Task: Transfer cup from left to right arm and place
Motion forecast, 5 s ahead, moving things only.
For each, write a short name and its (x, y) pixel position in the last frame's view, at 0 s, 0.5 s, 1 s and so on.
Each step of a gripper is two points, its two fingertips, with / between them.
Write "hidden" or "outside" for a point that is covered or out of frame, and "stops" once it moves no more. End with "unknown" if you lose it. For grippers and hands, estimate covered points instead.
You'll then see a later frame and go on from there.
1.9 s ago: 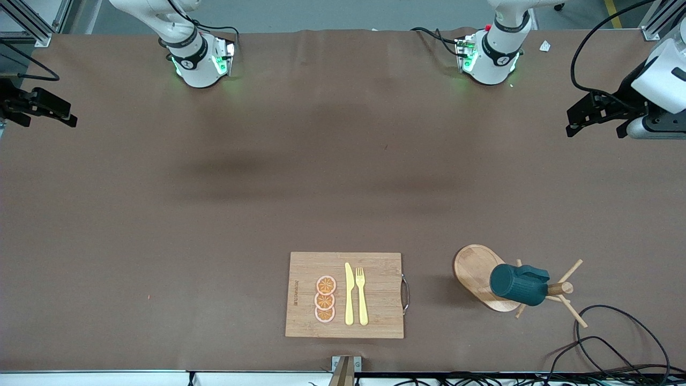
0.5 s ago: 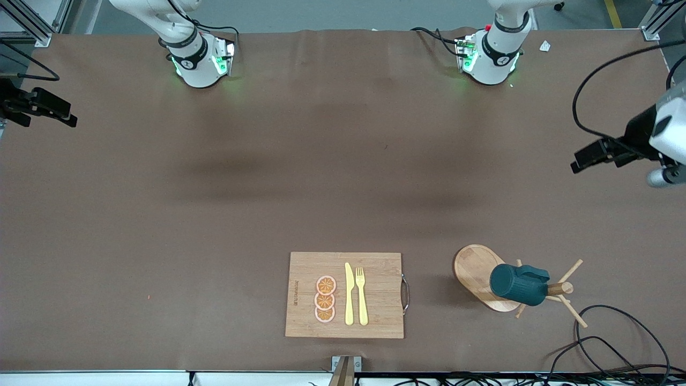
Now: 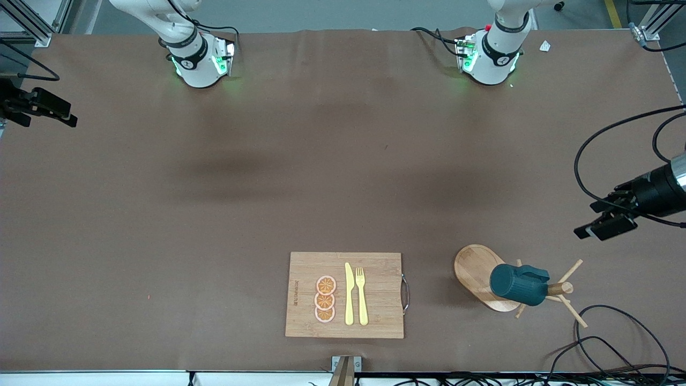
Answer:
dark teal cup: (519, 284) (519, 284) (519, 284) (519, 284) (519, 284) (517, 279) (517, 279) (518, 279) (519, 281) (507, 275) (495, 270)
robot's left gripper: (578, 236)/(591, 211) (574, 273)/(571, 240) (545, 292)/(540, 256) (536, 295)/(531, 260) (525, 295)/(520, 260) (516, 294)/(514, 260) (516, 293)/(513, 263) (517, 294)/(515, 264) (524, 298)/(521, 268) (531, 300)/(525, 267) (509, 290)/(505, 257)

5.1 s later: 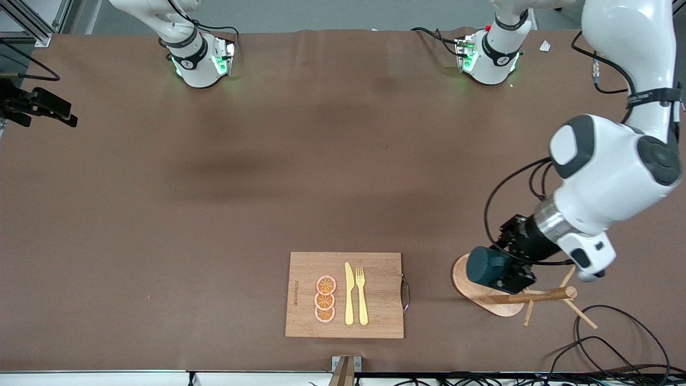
dark teal cup: (491, 268) (418, 232) (371, 197) (348, 180) (334, 165) (337, 161) (337, 164) stops
robot's left gripper: (493, 285)/(492, 253) (409, 245)/(419, 218) (349, 197)/(370, 178) (331, 183)/(353, 168) (320, 170)/(342, 157) (323, 167)/(344, 156) (324, 170)/(345, 160) (325, 173)/(347, 164) (324, 172)/(348, 162) (317, 162)/(342, 150) (312, 139)/(338, 127)
robot's right gripper: (31, 123)/(74, 123) (31, 123)/(75, 123) (31, 122)/(75, 123) (28, 122)/(72, 122) (28, 122)/(72, 122) (39, 130)/(81, 130) (62, 156)/(100, 157) (67, 159)/(105, 161) (101, 156)/(136, 164) (140, 153)/(174, 166) (165, 154)/(198, 168)

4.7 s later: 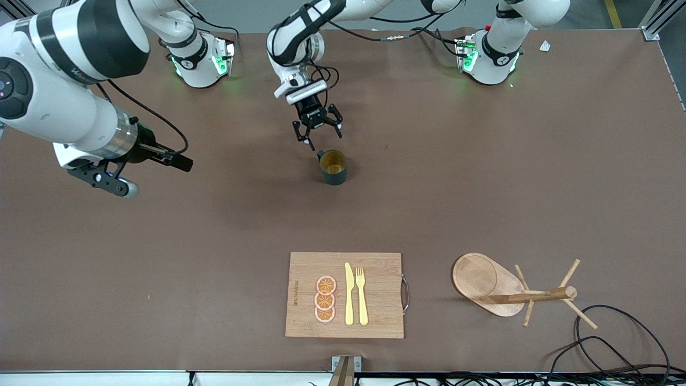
dark teal cup: (333, 167) (333, 167) (333, 167) (333, 167) (333, 167) (333, 167) (333, 167) (333, 167) (313, 180) (232, 197) (175, 204)
robot's left gripper: (315, 149)/(340, 137) (322, 142)/(347, 126) (355, 169)/(380, 146) (411, 155)/(442, 130) (496, 170)/(531, 142) (552, 146)/(597, 125) (582, 128)/(630, 122) (574, 137)/(620, 135) stops
robot's right gripper: (155, 152)/(189, 166) (182, 165)/(215, 177) (242, 184)/(274, 189) (253, 193)/(285, 193) (286, 186)/(316, 180) (299, 177)/(326, 170) (306, 174)/(331, 166) (316, 173)/(323, 170) (305, 182)/(306, 181) (222, 206)/(223, 204) (159, 214)/(159, 213)

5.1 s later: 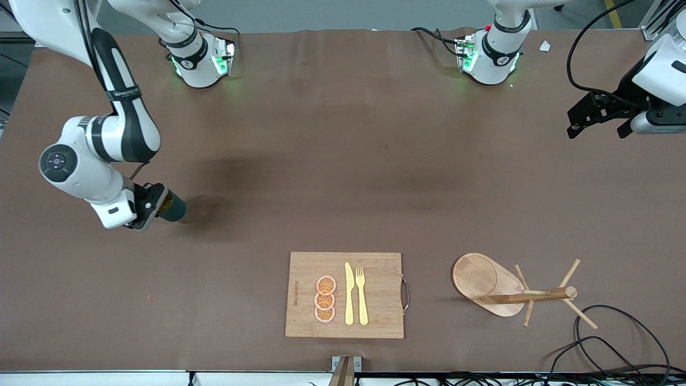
dark teal cup: (166, 205) (144, 204) (148, 204) stops
robot's right gripper: (153, 215)/(154, 214) (129, 214)/(130, 213) (135, 212)/(136, 211) (128, 217)/(138, 199) (81, 199)/(103, 170) (39, 189)/(73, 160) (16, 190)/(57, 162) (34, 163)/(77, 153) (22, 124)/(66, 121) (25, 103)/(69, 103) (29, 105)/(73, 104)

